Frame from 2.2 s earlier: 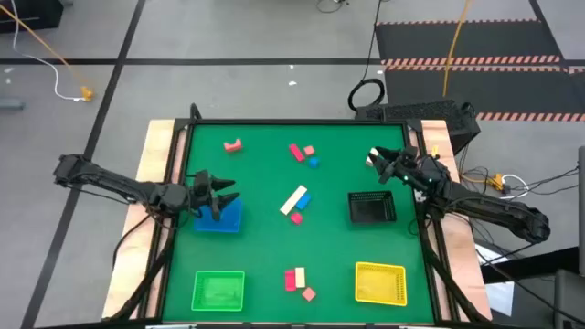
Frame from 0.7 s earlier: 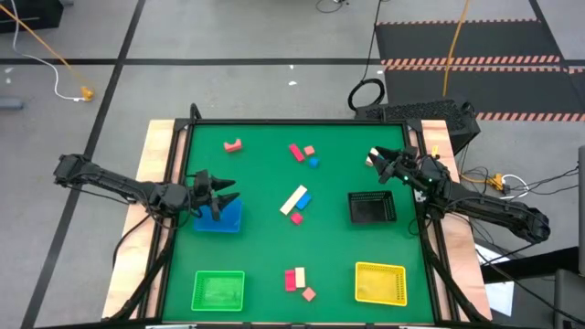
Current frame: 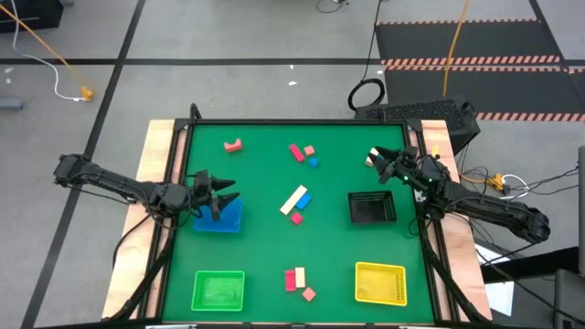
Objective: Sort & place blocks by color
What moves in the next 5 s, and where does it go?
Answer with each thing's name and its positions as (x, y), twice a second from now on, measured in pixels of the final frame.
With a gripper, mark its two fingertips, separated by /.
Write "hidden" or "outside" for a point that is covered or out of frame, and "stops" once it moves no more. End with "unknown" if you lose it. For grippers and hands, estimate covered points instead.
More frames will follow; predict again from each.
robot's left gripper: (236, 183)/(240, 195) (236, 183)/(240, 194) (236, 181)/(240, 192) (237, 178)/(240, 188) (248, 176)/(253, 188) (257, 171)/(263, 184) (243, 166)/(249, 178) (229, 148)/(239, 158) (222, 139)/(237, 151) (228, 140)/(241, 152) (231, 145)/(239, 152)

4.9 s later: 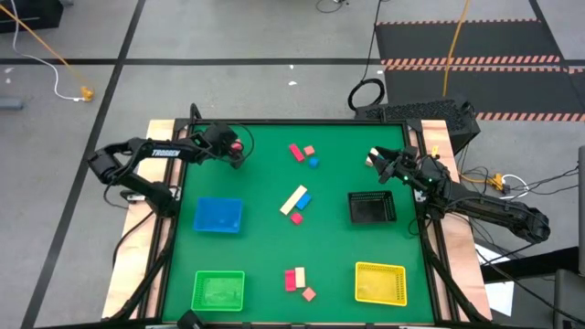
red arch block: (232, 145) (233, 146) (239, 146) (254, 164) (239, 185) (224, 205) (219, 216) (223, 219) stops
robot's left gripper: (230, 143)/(240, 152) (234, 151)/(238, 154) (241, 151)/(245, 154) (255, 166)/(258, 171) (245, 199)/(248, 203) (221, 214)/(225, 218) (214, 212)/(218, 216) (215, 211)/(221, 217) (233, 191)/(235, 197) (253, 189)/(255, 195) (262, 189)/(263, 195)
robot's right gripper: (368, 156)/(375, 150) (368, 156)/(375, 150) (368, 156)/(375, 150) (368, 156)/(375, 150) (368, 156)/(375, 150) (368, 156)/(375, 150) (368, 156)/(375, 150) (368, 156)/(375, 150) (368, 156)/(375, 150) (369, 153)/(375, 147) (376, 146)/(378, 141)

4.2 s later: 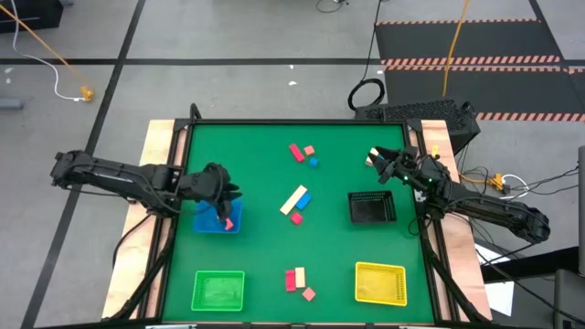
robot's left gripper: (241, 189)/(243, 195) (258, 189)/(259, 195) (262, 186)/(263, 192) stops
robot's right gripper: (368, 156)/(375, 150) (375, 146)/(380, 140) (382, 142)/(382, 137) (381, 138)/(379, 134) (362, 131)/(362, 127) (369, 116)/(375, 115) (369, 108)/(378, 109) (367, 131)/(381, 134) (367, 145)/(382, 150) (366, 147)/(378, 151) (368, 147)/(374, 149)

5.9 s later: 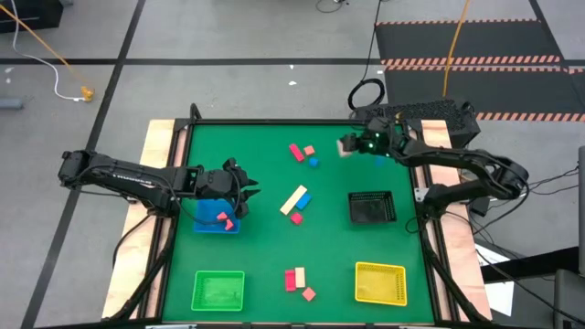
short wooden block: (345, 147) (332, 182) (347, 202) (367, 202) (362, 203) stops
blue cube: (379, 161) hidden hidden (379, 161) (379, 161) (379, 161) hidden hidden (378, 161) (378, 161) (367, 157)
robot's right gripper: (339, 138)/(343, 138) (325, 175)/(327, 172) (341, 195)/(344, 192) (363, 196)/(367, 193) (366, 198)/(372, 195) (358, 196)/(367, 191) (365, 155)/(377, 157) (371, 150)/(383, 155) (373, 155)/(385, 160) stops

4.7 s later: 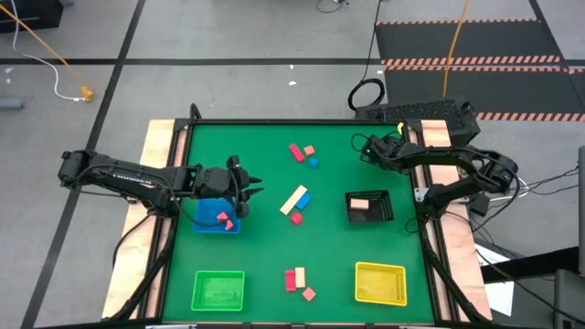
blue cube: (378, 161) (360, 154) (343, 147) (338, 164) (353, 214) (367, 264) (377, 286) (378, 291) stops
robot's left gripper: (262, 182)/(264, 189) (262, 182)/(264, 189) (266, 180)/(267, 186) (266, 186)/(268, 193) (267, 188)/(268, 195) (268, 182)/(269, 189) (267, 180)/(269, 187) (267, 181)/(269, 188) (269, 193)/(271, 199) (271, 181)/(274, 187) (274, 182)/(278, 189)
robot's right gripper: (375, 157)/(385, 160) (375, 157)/(381, 158) (345, 132)/(350, 131) (321, 167)/(324, 165) (327, 231)/(328, 230) (353, 276)/(357, 277) (379, 287)/(387, 288) (376, 287)/(389, 288) (354, 263)/(364, 265) (338, 241)/(346, 242) (330, 216)/(337, 213)

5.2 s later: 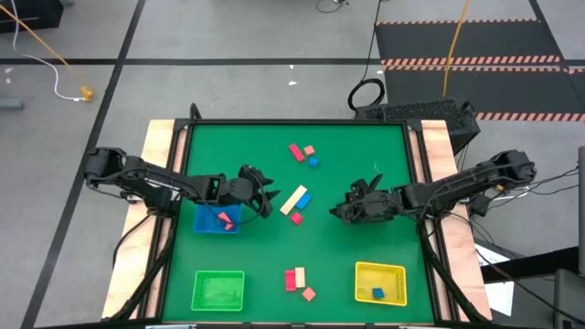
long wooden block: (293, 199) (293, 199) (293, 199) (293, 199) (292, 200) (293, 199) (294, 197) (296, 193) (299, 189) (305, 193) (305, 191)
robot's left gripper: (274, 182)/(280, 192) (283, 194)/(288, 204) (284, 201)/(289, 211) (283, 202)/(288, 211) (284, 203)/(289, 213) (281, 205)/(287, 215) (282, 200)/(285, 206) (283, 190)/(286, 196) (289, 191)/(291, 198) (295, 192)/(297, 200) (295, 192)/(297, 199)
robot's right gripper: (329, 209)/(336, 205) (328, 188)/(336, 183) (322, 181)/(328, 173) (322, 181)/(328, 173) (322, 181)/(328, 173) (322, 181)/(328, 173) (322, 182)/(328, 174) (320, 185)/(325, 177) (321, 178)/(327, 177) (311, 186)/(316, 185) (310, 189)/(311, 188)

